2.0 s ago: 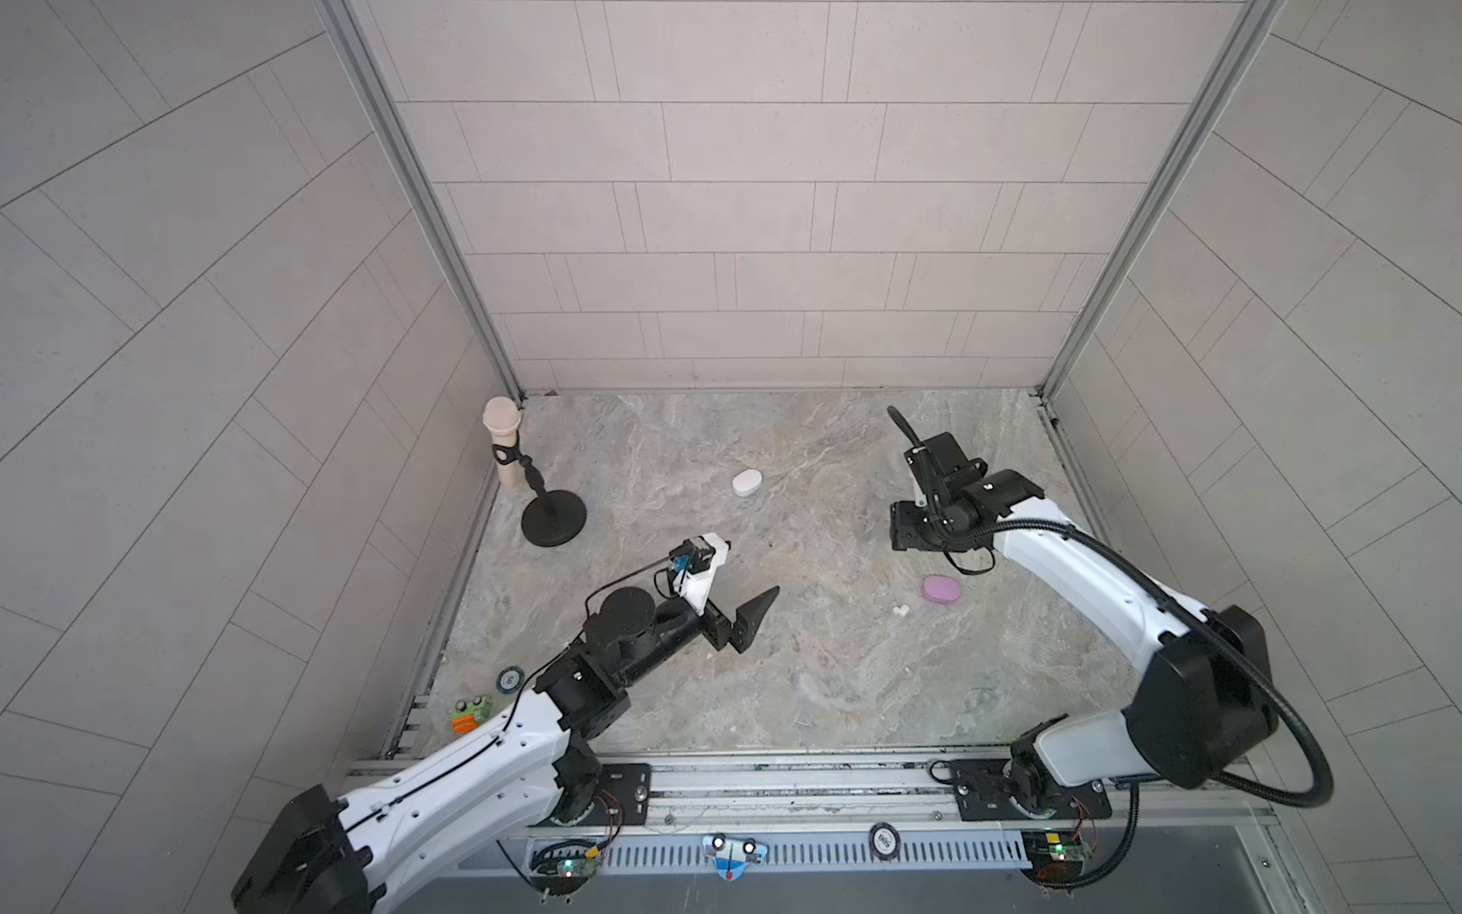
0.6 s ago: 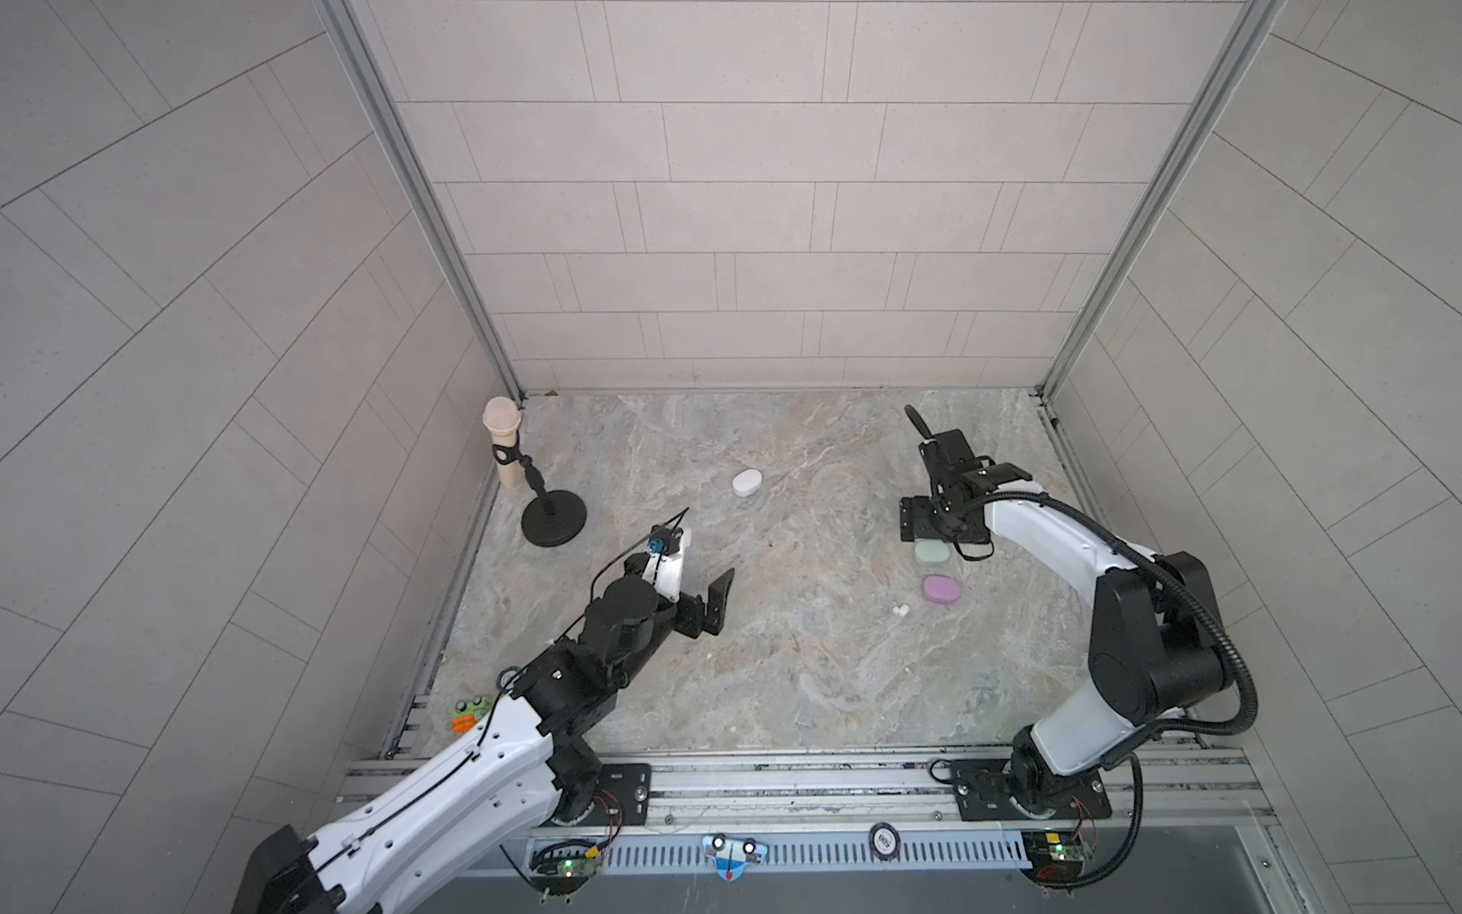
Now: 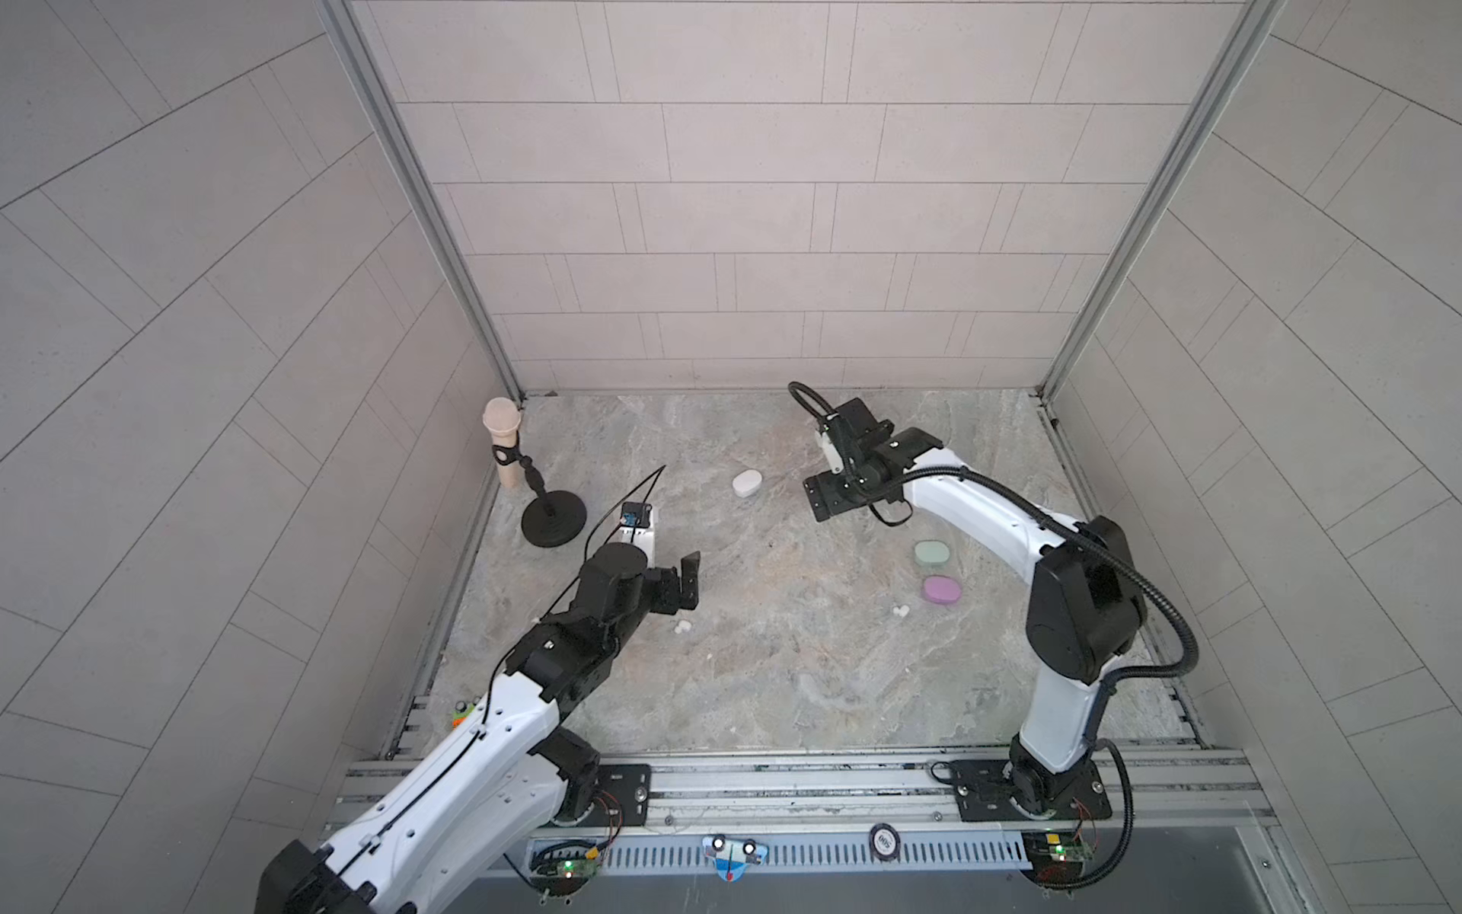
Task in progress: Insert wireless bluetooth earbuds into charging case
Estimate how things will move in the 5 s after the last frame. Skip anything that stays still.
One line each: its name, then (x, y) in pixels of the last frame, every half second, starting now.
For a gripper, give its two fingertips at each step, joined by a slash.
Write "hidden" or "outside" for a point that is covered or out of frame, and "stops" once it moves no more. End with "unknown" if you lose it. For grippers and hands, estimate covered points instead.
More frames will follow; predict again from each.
right gripper: (820, 519)/(809, 484) (758, 509)/(744, 479) (737, 505)/(723, 478) (733, 506)/(720, 479) (733, 501)/(720, 474) (733, 498)/(722, 473) (733, 498)/(724, 475) (735, 500)/(726, 477) (738, 500)/(727, 478) (741, 499)/(731, 478) (755, 501)/(745, 478)

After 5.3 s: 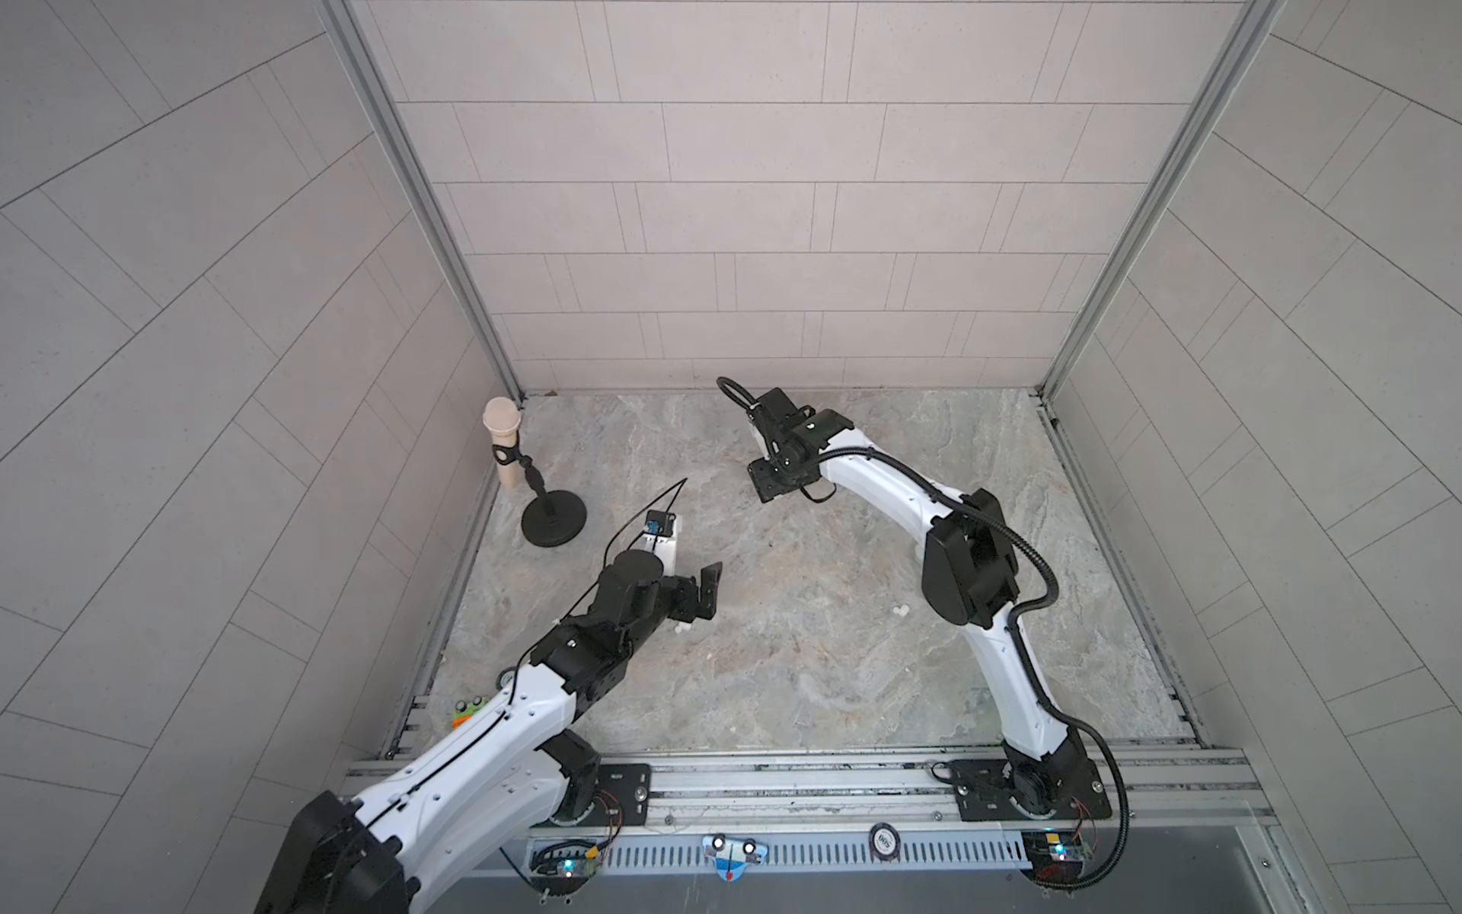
left gripper: (722, 562)/(692, 580) (774, 583)/(739, 599) (827, 606)/(779, 617) (852, 602)/(803, 601) (877, 599)/(827, 585) (870, 591)/(834, 579) (861, 585)/(843, 571) (861, 583)/(843, 571) (851, 604)/(831, 586) (840, 621)/(820, 598) (833, 625)/(814, 602)
right gripper: (763, 503)/(754, 478) (805, 525)/(797, 499) (848, 560)/(838, 532) (850, 572)/(843, 545) (852, 585)/(848, 558) (852, 586)/(846, 558) (852, 587)/(845, 558) (850, 587)/(843, 551) (873, 613)/(843, 572) (887, 638)/(839, 598) (876, 649)/(830, 612)

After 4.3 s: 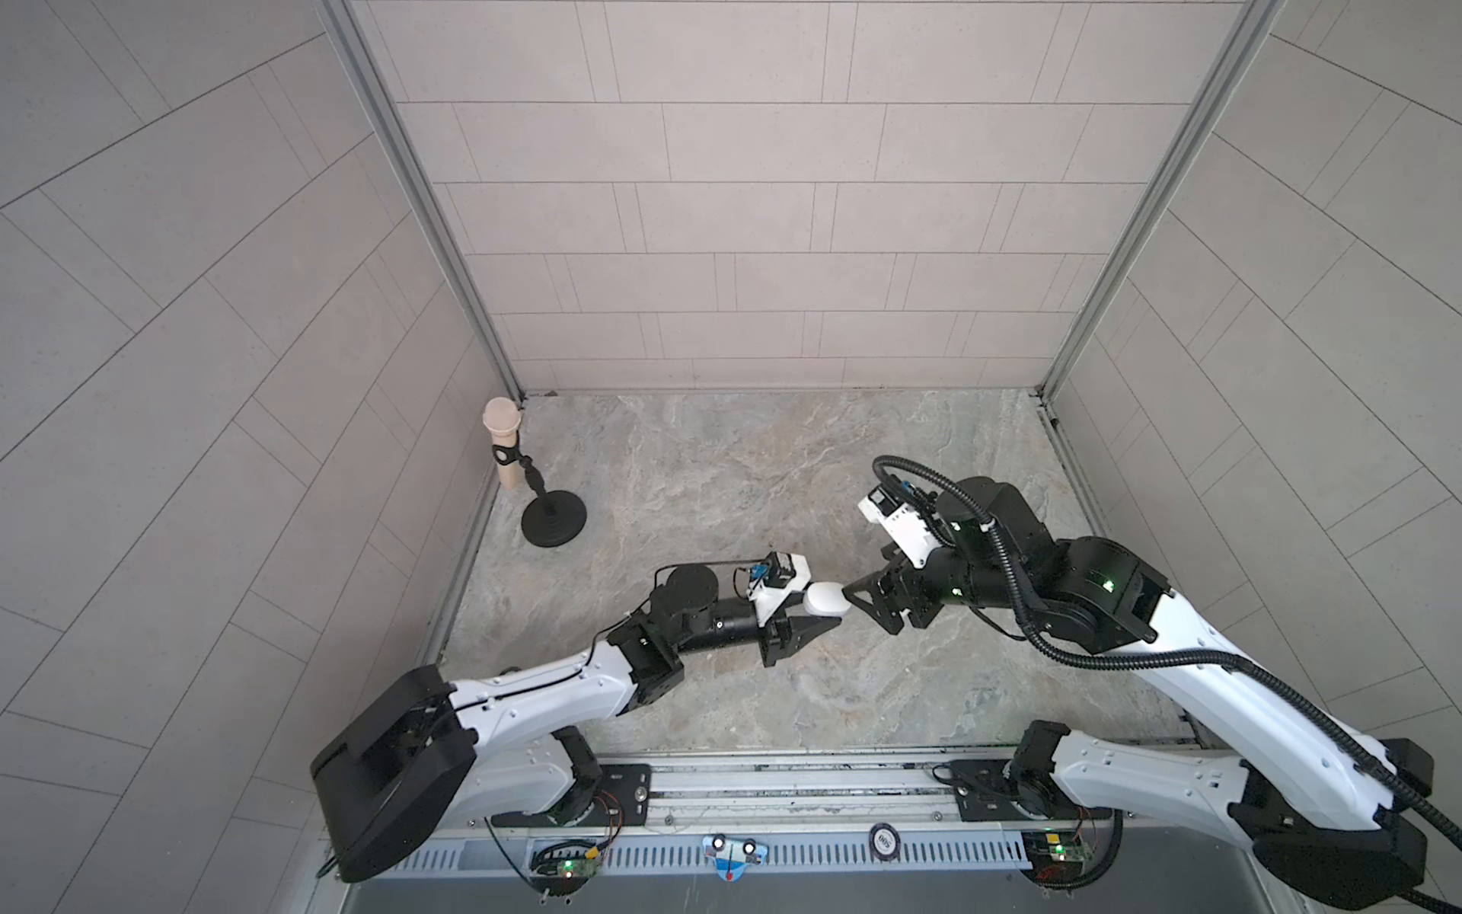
white charging case: (825, 599) (817, 603) (810, 607) (809, 606) (803, 604) (785, 587) (781, 580) stops
white earbud: hidden hidden hidden hidden hidden (900, 610) hidden hidden hidden (873, 606) (873, 600)
left gripper: (843, 619)/(822, 596) (836, 623)/(816, 601) (828, 628)/(810, 605) (825, 636)/(809, 609) (819, 636)/(803, 608) (805, 616)/(788, 595) (802, 607)/(783, 589) stops
right gripper: (891, 633)/(843, 592) (881, 644)/(834, 606) (870, 656)/(824, 621) (864, 632)/(821, 589) (863, 626)/(820, 580) (884, 616)/(858, 575) (883, 620)/(880, 591) (871, 616)/(868, 588) (864, 611)/(864, 583) (834, 602)/(838, 575) (847, 597)/(848, 570)

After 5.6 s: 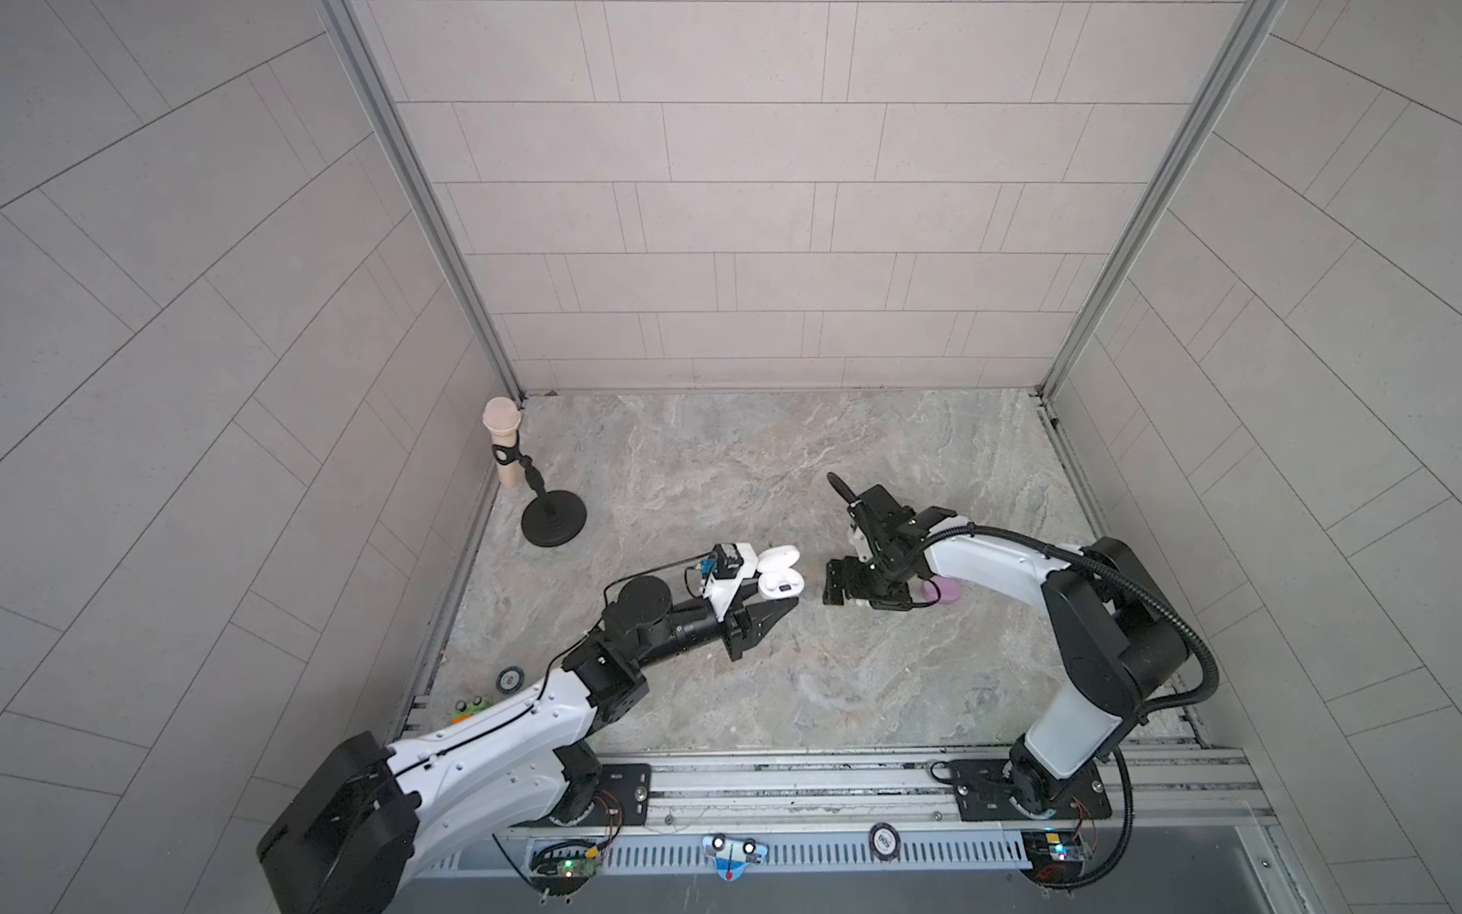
white charging case: (779, 574) (777, 571) (777, 571) (777, 571) (776, 570) (774, 569) (774, 569) (768, 565) (740, 568) (714, 571) (708, 571)
white earbud: hidden hidden (843, 592) (841, 594) hidden (833, 592) (831, 592) (817, 596) (810, 598) (802, 601) (788, 619)
left gripper: (800, 599)/(781, 583) (797, 597)/(779, 581) (797, 596)/(779, 580) (797, 596)/(779, 580) (796, 596)/(778, 580) (795, 594)/(777, 578) (795, 594)/(777, 578) (789, 590)/(770, 574) (763, 591)/(743, 577) (739, 592)/(716, 580) (733, 590)/(710, 580)
right gripper: (827, 603)/(831, 576) (806, 597)/(799, 567) (819, 594)/(816, 567) (816, 598)/(813, 570) (807, 599)/(803, 570) (810, 595)/(807, 567) (802, 596)/(802, 569) (795, 594)/(791, 565) (788, 599)/(784, 570) (779, 605)/(777, 578) (764, 620)/(767, 590)

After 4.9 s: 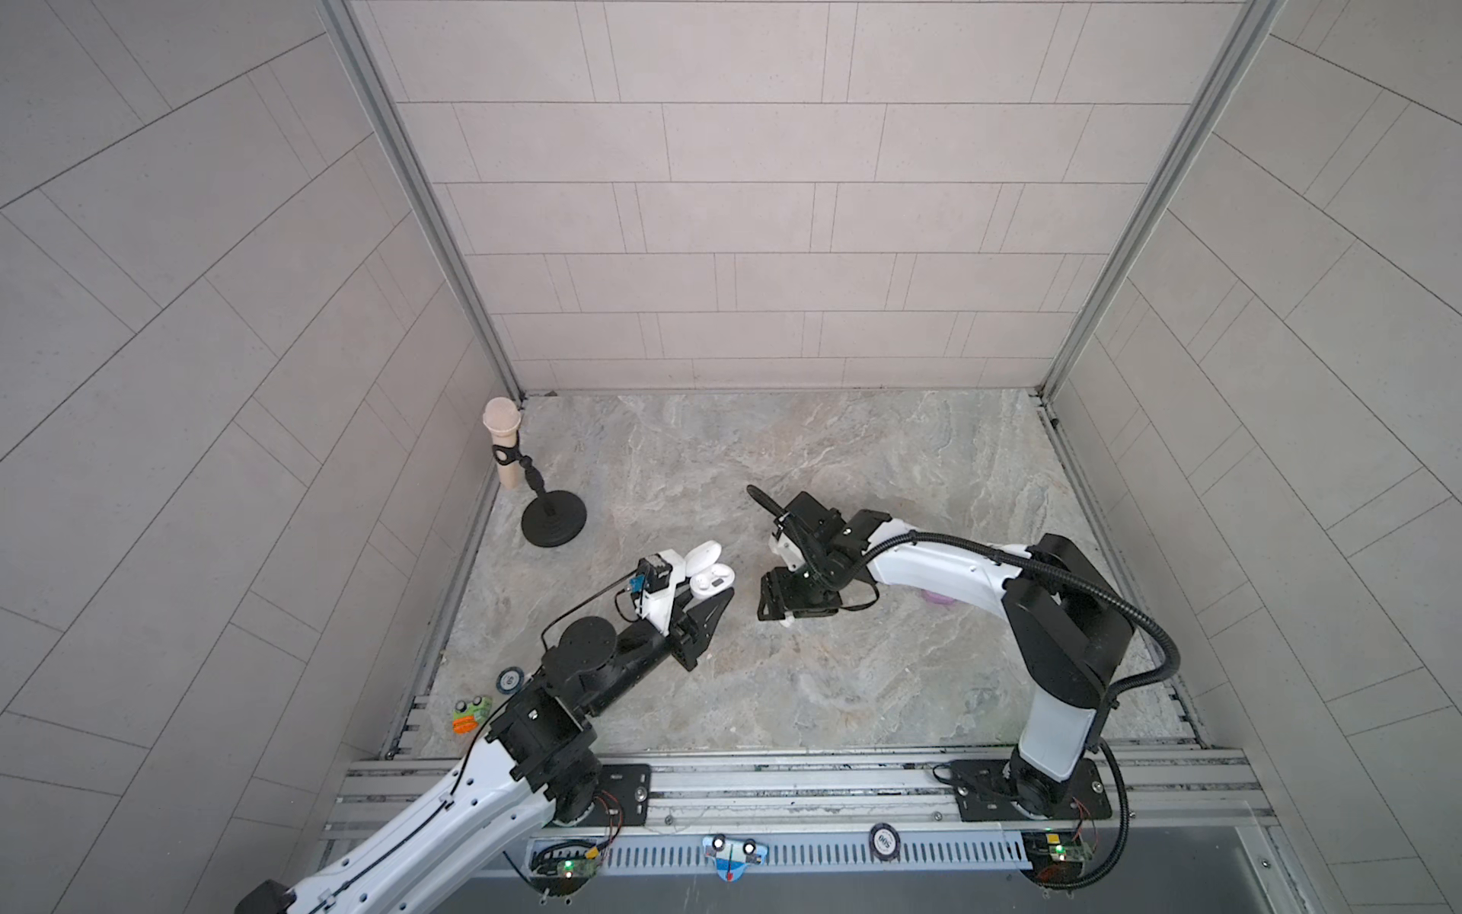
white earbud: (788, 617) (783, 633) hidden hidden (816, 628) hidden hidden hidden hidden hidden hidden
right gripper: (761, 619)/(765, 590) (786, 622)/(779, 594) (774, 648)/(762, 621) (799, 638)/(788, 615) (834, 625)/(825, 600) (841, 622)/(830, 598) (848, 619)/(836, 596) (831, 626)/(820, 599) (836, 624)/(825, 601) (848, 615)/(835, 592) (851, 606)/(838, 583)

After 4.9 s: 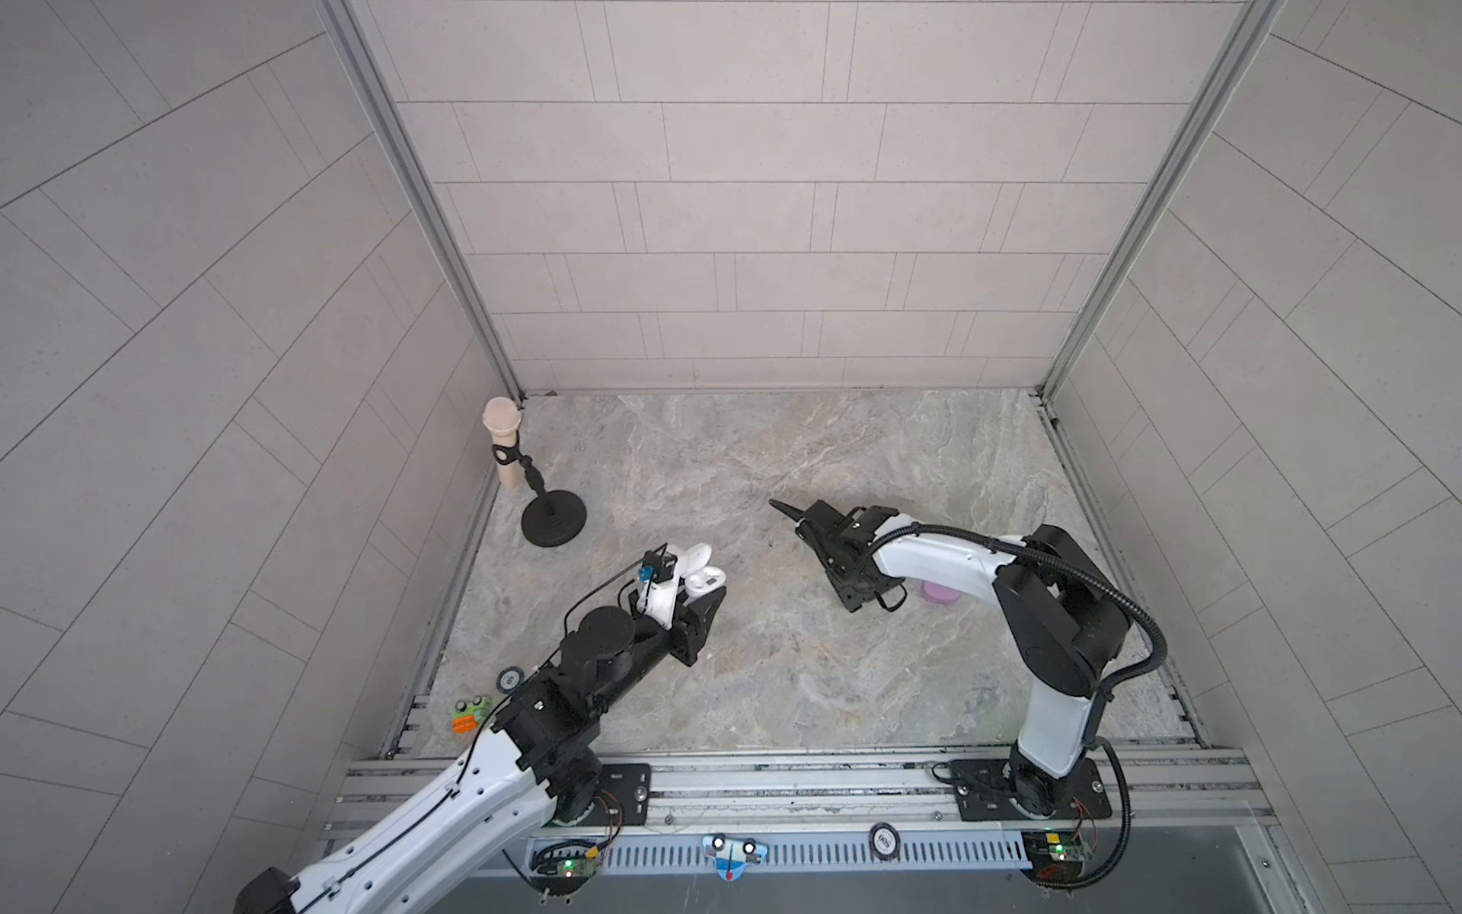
white earbud: hidden hidden (857, 601) hidden hidden (825, 594) (827, 594) (827, 594) hidden (829, 599) hidden
right gripper: (852, 610)/(838, 587) (848, 596)/(836, 571) (827, 587)/(829, 562) (835, 602)/(837, 577) (831, 609)/(835, 583) (802, 593)/(808, 568) (810, 581)/(808, 554) (806, 591)/(806, 564) (805, 604)/(805, 577) (812, 601)/(809, 574) (819, 600)/(809, 573)

